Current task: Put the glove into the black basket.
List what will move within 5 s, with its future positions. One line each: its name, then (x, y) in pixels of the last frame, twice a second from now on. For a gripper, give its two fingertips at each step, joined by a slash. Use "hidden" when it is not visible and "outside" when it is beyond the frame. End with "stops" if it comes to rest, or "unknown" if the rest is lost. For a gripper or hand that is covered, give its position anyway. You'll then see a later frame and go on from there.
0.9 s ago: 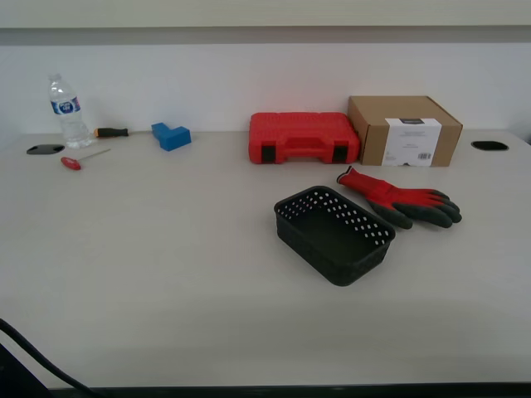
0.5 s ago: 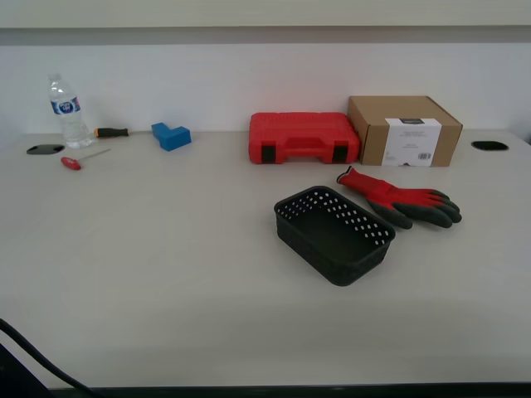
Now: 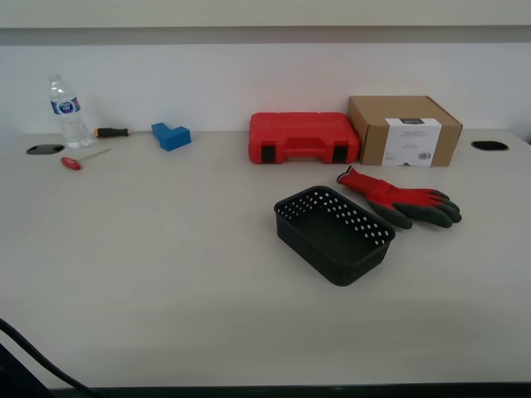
red and black work glove: (402, 201) (402, 201) (402, 201) (402, 201) (402, 201) (402, 201) (402, 201) (402, 201) (401, 201) (399, 187) (391, 149)
robot's right gripper: outside outside outside (450, 110)/(450, 110) (442, 137)/(442, 137) (430, 167)/(431, 167) (425, 191)/(442, 191) (429, 208)/(445, 204) (429, 217)/(438, 215) (429, 203)/(429, 203) (422, 148)/(422, 148)

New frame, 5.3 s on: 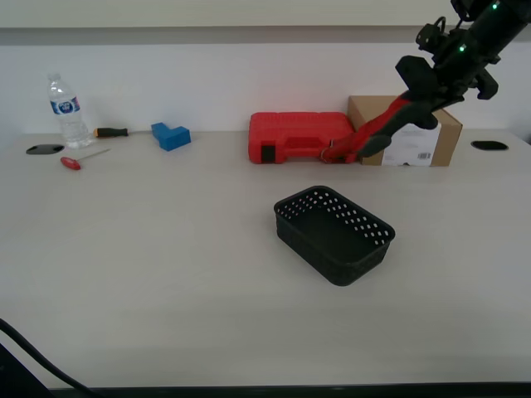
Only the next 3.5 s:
red and black work glove: (386, 126) (351, 160) (316, 195) (292, 215) (289, 213) (288, 220) stops
black perforated basket: (334, 235) (328, 235) (323, 235) (319, 234) stops
robot's right gripper: (409, 115)/(409, 115) (365, 122)/(365, 122) (343, 192)/(343, 193) (325, 213)/(325, 213) (323, 207)/(324, 207) (317, 205)/(332, 205) (299, 102)/(311, 105) (299, 100)/(311, 103)

